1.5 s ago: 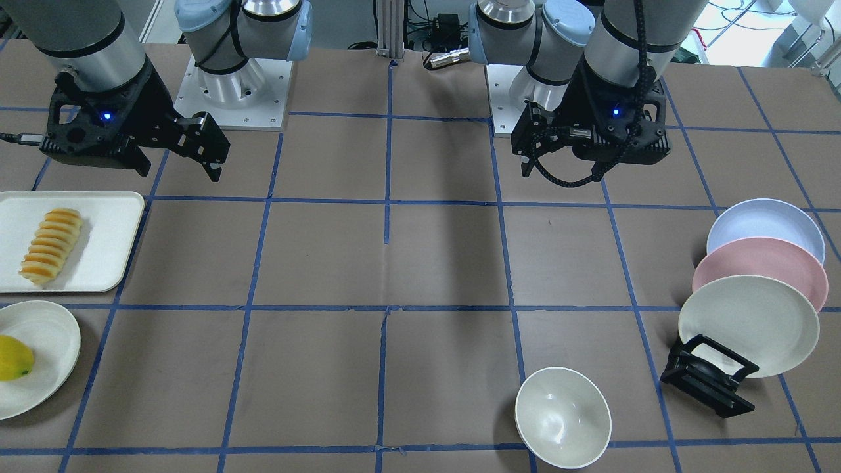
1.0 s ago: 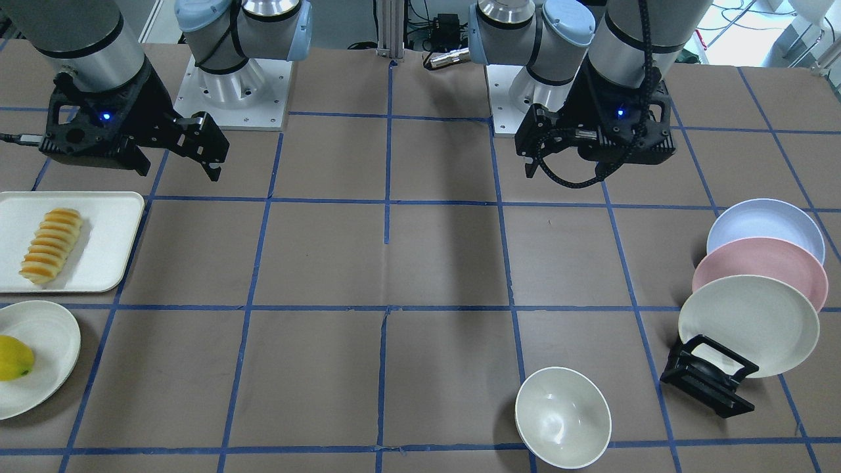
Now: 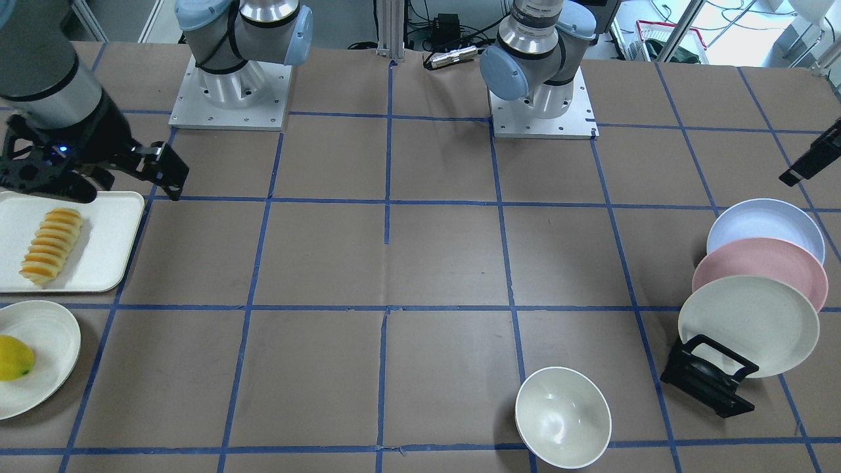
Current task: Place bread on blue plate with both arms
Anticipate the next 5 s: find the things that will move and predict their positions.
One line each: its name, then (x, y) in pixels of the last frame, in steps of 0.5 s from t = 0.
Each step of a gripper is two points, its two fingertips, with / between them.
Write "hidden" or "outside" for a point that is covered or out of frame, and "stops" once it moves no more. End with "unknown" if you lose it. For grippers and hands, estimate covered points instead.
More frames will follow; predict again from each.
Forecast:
ridged golden bread: (51, 246) (51, 246) (51, 246) (51, 246) (50, 245) (48, 245) (45, 244) (29, 242) (46, 239) (65, 236) (100, 232)
blue plate: (766, 239) (766, 239) (766, 239) (766, 239) (766, 239) (766, 239) (766, 239) (769, 238) (775, 228) (779, 218) (757, 193)
robot's left gripper: (814, 154)/(780, 183) (828, 174)/(806, 204) (816, 186)/(790, 214) (822, 191)/(795, 218) (820, 203)/(797, 228) (817, 216)/(799, 234) (808, 228)/(802, 233) (813, 230)/(813, 230) (819, 222)/(819, 222) (819, 192)/(819, 192) (810, 155)/(810, 155)
robot's right gripper: (180, 194)/(117, 185) (90, 215)/(31, 207) (47, 225)/outside (42, 240)/outside (57, 248)/(12, 243) (72, 251)/(30, 246) (60, 249)/(45, 247) (26, 249)/(18, 248) (34, 245)/(27, 245) (76, 241)/(68, 240) (127, 238)/(118, 237)

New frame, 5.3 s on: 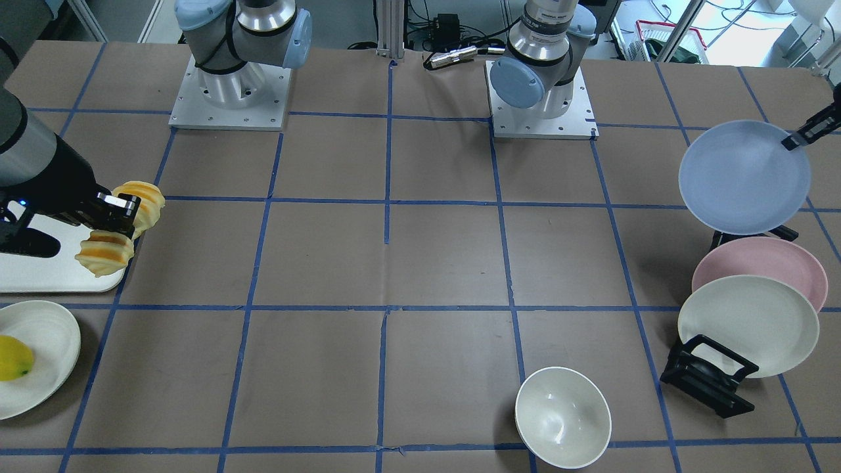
ridged golden bread: (122, 229) (125, 228) (134, 228) (159, 231) (184, 233) (217, 239) (277, 256) (360, 277) (389, 283) (397, 285) (401, 286)
blue plate: (744, 177) (640, 196) (551, 217) (493, 244) (434, 270) (390, 290) stops
robot's left gripper: (778, 150)/(778, 150) (673, 182)/(673, 182) (546, 229)/(546, 229) (461, 264)/(461, 264) (439, 271)/(439, 271) (438, 282)/(435, 282) (490, 281)/(453, 288) (554, 244)/(497, 247) (593, 189)/(528, 187) (598, 185)/(535, 183) (596, 182)/(533, 179)
robot's right gripper: (130, 234)/(122, 233) (132, 233)/(124, 232) (132, 233)/(123, 232) (132, 233)/(124, 232) (151, 234)/(143, 233) (231, 247)/(223, 246) (309, 273)/(301, 271) (372, 282)/(365, 281) (397, 280)/(391, 279) (397, 275)/(390, 275) (410, 282)/(383, 280)

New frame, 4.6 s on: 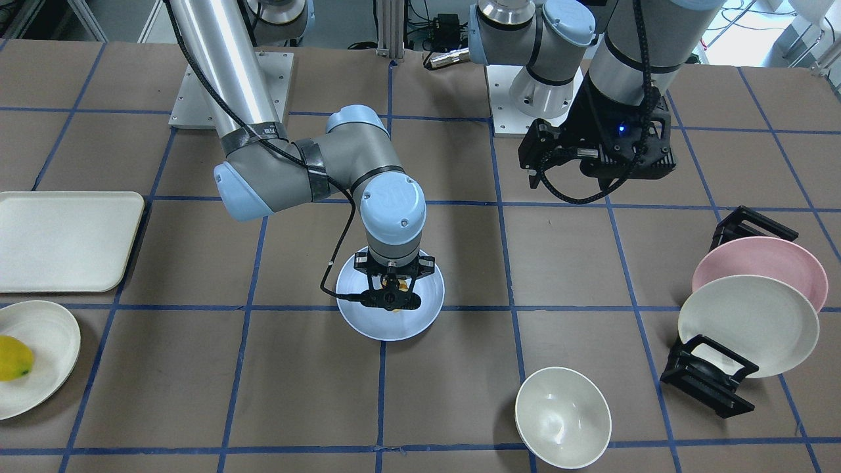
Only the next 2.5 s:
robot's left gripper: (597, 186)/(534, 184) (596, 180)/(533, 176) (599, 170)/(535, 164) (593, 175)/(529, 167) (595, 169)/(531, 162) (610, 162)/(545, 158)
robot's right gripper: (399, 276)/(389, 276) (415, 282)/(378, 280) (403, 283)/(352, 280) (309, 268)/(250, 260) (224, 210)/(159, 198) (216, 180)/(149, 167)

